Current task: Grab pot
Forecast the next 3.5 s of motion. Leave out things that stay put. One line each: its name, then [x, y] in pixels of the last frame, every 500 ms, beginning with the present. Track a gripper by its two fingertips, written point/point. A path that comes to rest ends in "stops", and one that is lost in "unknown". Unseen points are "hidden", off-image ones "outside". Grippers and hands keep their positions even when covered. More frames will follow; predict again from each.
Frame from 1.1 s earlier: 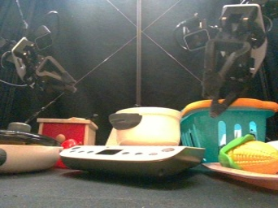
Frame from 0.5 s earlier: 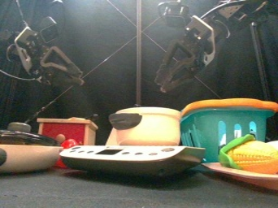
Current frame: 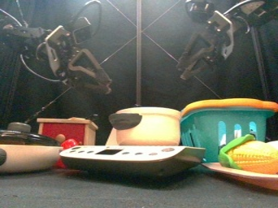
cream pot with gray handles: [146, 126] [146, 126] [146, 126] [146, 126] [148, 126] [149, 126] [148, 125] [139, 124]
left gripper: [110, 90]/[108, 93] [130, 104]/[127, 108] [135, 98]/[132, 101] [126, 102]/[121, 104] [127, 111]/[122, 112] [127, 115]/[122, 116] [132, 123]/[127, 124] [134, 130]/[128, 131]
right gripper: [182, 79]/[178, 69] [192, 81]/[190, 69] [194, 85]/[193, 74] [196, 87]/[195, 76] [197, 88]/[196, 78] [198, 89]/[197, 79] [199, 91]/[198, 80] [200, 92]/[199, 82]

